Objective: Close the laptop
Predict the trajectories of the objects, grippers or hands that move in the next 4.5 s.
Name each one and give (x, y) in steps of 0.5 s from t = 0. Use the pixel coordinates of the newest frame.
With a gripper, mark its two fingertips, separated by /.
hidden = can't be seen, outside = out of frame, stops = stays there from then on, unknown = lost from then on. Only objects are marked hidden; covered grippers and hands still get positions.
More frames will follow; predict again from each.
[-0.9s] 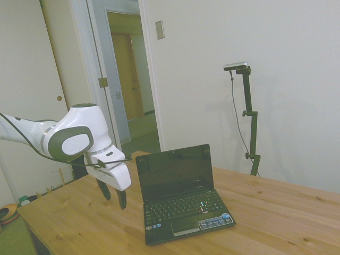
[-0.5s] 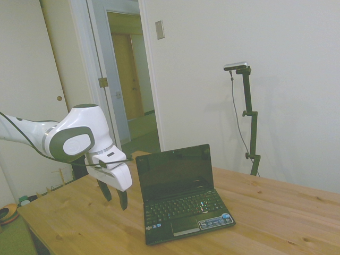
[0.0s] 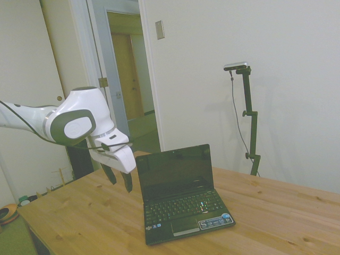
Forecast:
black laptop: (181, 195) (181, 195) (181, 195) (181, 195) (181, 195) (181, 195) (183, 199) (186, 204) (188, 210) (189, 216)
robot gripper: (114, 184)/(130, 192) (109, 150)/(124, 156) (127, 125)/(141, 130) (146, 126)/(159, 130) (157, 136)/(168, 141) (164, 150)/(169, 152) (170, 159)/(173, 161) (172, 172)/(175, 175) (173, 187)/(176, 189) (174, 198)/(177, 200)

